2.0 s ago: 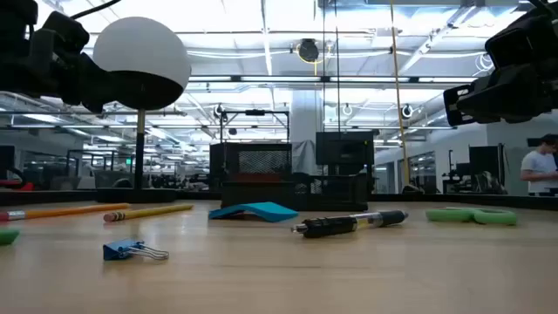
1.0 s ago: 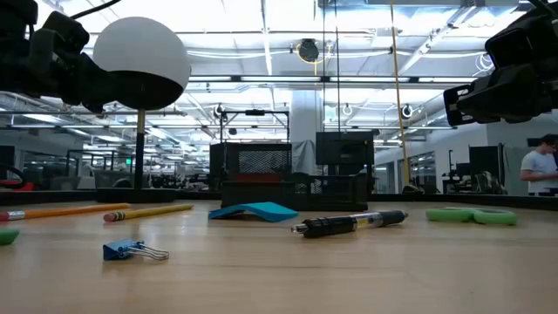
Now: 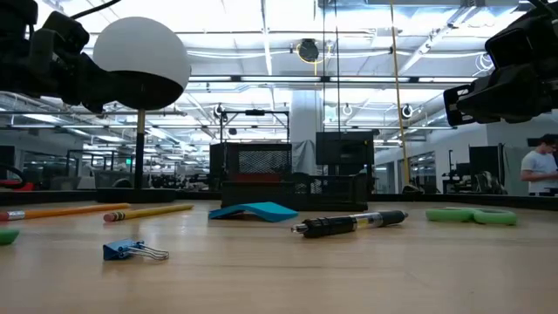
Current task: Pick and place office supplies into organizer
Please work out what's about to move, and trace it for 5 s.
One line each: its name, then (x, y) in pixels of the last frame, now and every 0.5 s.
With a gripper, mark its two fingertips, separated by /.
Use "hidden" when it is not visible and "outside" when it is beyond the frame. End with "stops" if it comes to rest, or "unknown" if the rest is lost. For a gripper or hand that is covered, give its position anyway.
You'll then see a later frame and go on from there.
robot's left gripper: (143, 90)/(142, 89) (143, 90)/(142, 89) (143, 90)/(142, 89) (143, 90)/(142, 89) (143, 90)/(142, 89) (144, 78)/(143, 76) (142, 50)/(142, 47) (142, 50)/(142, 47) (138, 40)/(138, 36) (131, 7)/(129, 4) outside
robot's right gripper: (462, 121)/(462, 121) (462, 121)/(462, 121) (462, 121)/(462, 121) (462, 121)/(462, 121) (456, 105)/(456, 105) (448, 56)/(448, 56) (442, 5)/(442, 5) (432, 15)/(432, 15) (421, 29)/(421, 29) outside outside

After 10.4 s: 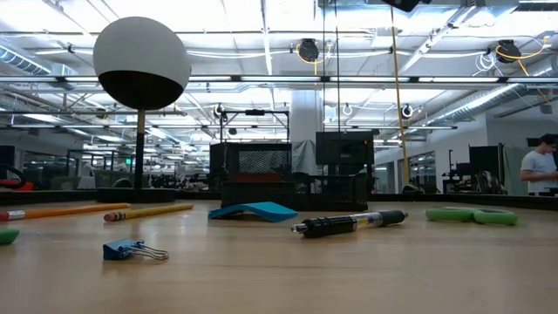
green-handled scissors: (467, 215) (467, 215) (467, 215) (467, 215) (467, 215) (471, 215) (475, 215) (476, 215) (479, 214) (475, 208) (437, 169)
robot's right gripper: outside/(427, 1) (463, 37)/(447, 44) (456, 100)/(435, 102) (495, 149)/(473, 149) (511, 167)/(486, 167) (511, 189)/(485, 188) (534, 216)/(505, 214) (538, 217)/(511, 215) (530, 216)/(526, 216) (522, 211)/(519, 211) (497, 186)/(494, 186)

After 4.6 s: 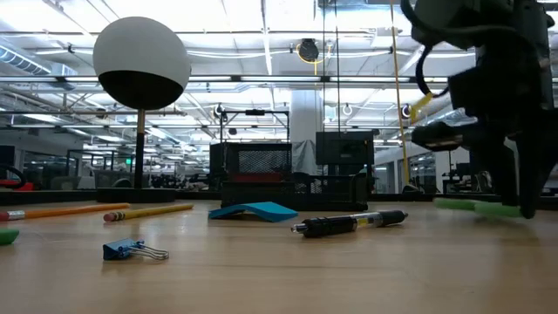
green-handled scissors: (474, 207) (427, 160) (381, 113) (319, 60) (281, 43) (268, 56) (254, 80) (250, 106) (257, 121) (241, 143) (241, 144)
robot's right gripper: (515, 206)/(512, 206) (484, 176)/(482, 177) (392, 109)/(390, 109) (294, 0)/(293, 3) outside (261, 1)/(261, 3) (245, 38)/(246, 39) (240, 67)/(241, 68) (244, 78)/(245, 81) (244, 78)/(247, 86) (252, 37)/(253, 47)

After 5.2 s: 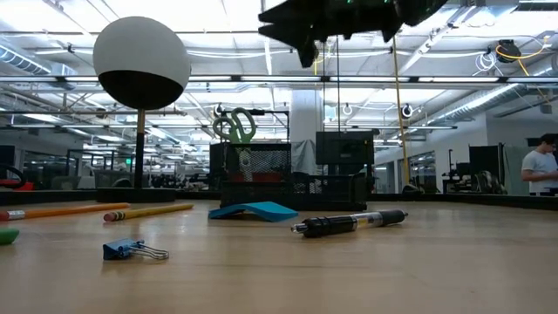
black retractable pen: (350, 223) (350, 223) (350, 223) (350, 223) (350, 223) (350, 223) (350, 223) (365, 225) (387, 229) (379, 228) (359, 226)
robot's right gripper: (262, 20)/(262, 30) (286, 17)/(284, 29) (320, 42)/(315, 53) (364, 80)/(352, 89) (398, 142)/(379, 143) (389, 151)/(370, 149) (403, 191)/(382, 189) (410, 208)/(386, 206) (415, 224)/(390, 222) (408, 223)/(395, 222) (396, 221)/(392, 221)

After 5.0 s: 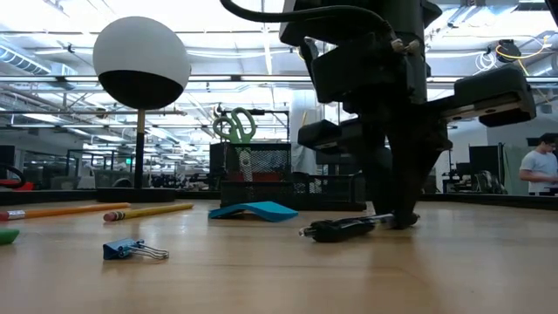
black retractable pen: (359, 226) (344, 202) (296, 134) (232, 76) (212, 56) (213, 55) (227, 76) (263, 86) (273, 90) (273, 88) (271, 85)
robot's right gripper: (396, 221)/(392, 221) (383, 199)/(378, 199) (328, 144)/(326, 145) (259, 94)/(259, 95) (222, 62)/(223, 64) (222, 62)/(224, 64) (235, 84)/(236, 86) (270, 85)/(271, 87) (278, 95)/(279, 97) (277, 93)/(277, 95) (276, 90)/(276, 91)

